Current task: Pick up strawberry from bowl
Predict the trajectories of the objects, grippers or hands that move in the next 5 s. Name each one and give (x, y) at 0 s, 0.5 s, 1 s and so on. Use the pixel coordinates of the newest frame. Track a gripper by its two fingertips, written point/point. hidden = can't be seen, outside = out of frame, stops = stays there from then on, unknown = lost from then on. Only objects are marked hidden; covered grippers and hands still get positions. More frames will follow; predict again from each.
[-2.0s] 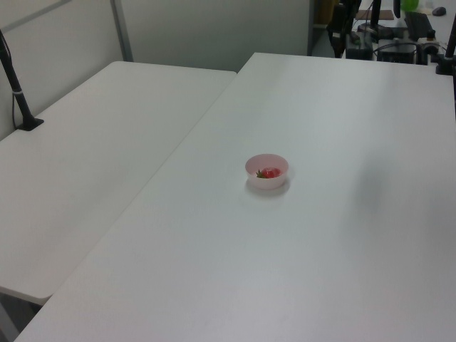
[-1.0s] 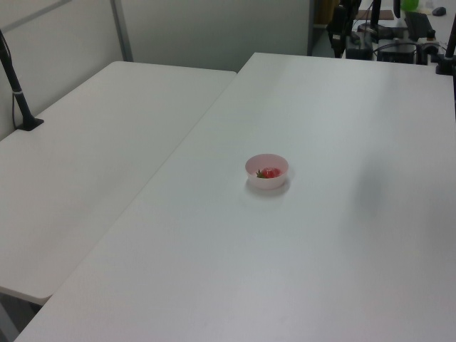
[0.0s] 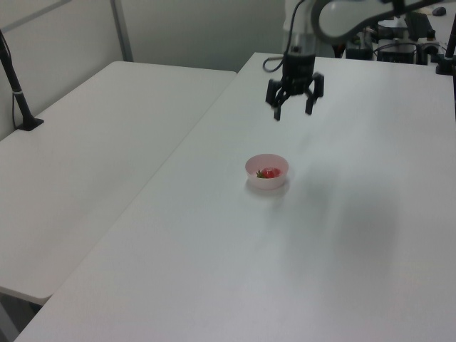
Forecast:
red strawberry: (269, 175) (269, 175) (267, 173) (265, 175) (256, 185) (256, 186) (256, 186) (254, 183) stops
pink bowl: (266, 172) (266, 172) (265, 169) (263, 171) (254, 180) (255, 180) (255, 180) (253, 177) stops
gripper: (307, 115)/(278, 120) (291, 155)/(260, 153) (282, 168)/(256, 166) (281, 169)/(253, 168) (279, 155)/(249, 156) (279, 150)/(260, 166) (268, 144)/(267, 166) (262, 163)/(265, 186) (262, 154)/(265, 177) (261, 152)/(263, 174) (259, 156)/(261, 177)

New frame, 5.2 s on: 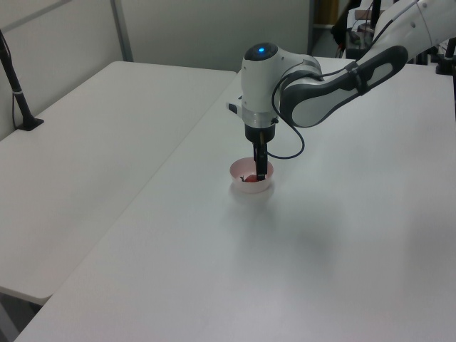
red strawberry: (252, 181) (251, 175) (250, 173) (248, 173) (244, 177) (244, 177) (244, 178) (242, 170) (240, 156) (280, 117) (328, 98)
pink bowl: (252, 175) (251, 175) (249, 173) (247, 173) (244, 177) stops
gripper: (258, 158)/(260, 179) (258, 162)/(260, 180) (258, 170)/(259, 180) (258, 173)/(258, 180) (255, 167)/(255, 175) (244, 163)/(236, 179) (245, 172)/(238, 185) (243, 177)/(239, 185) (238, 154)/(233, 162) (277, 117)/(273, 125) (328, 98)/(326, 105)

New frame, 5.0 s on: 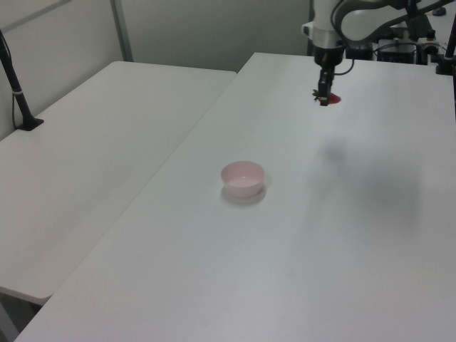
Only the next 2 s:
red strawberry: (328, 98) (348, 109) (346, 124) stops
gripper: (328, 98)/(325, 105) (346, 109)/(345, 115) (346, 111)/(342, 124) (344, 84)/(335, 98) (341, 50)/(329, 62)

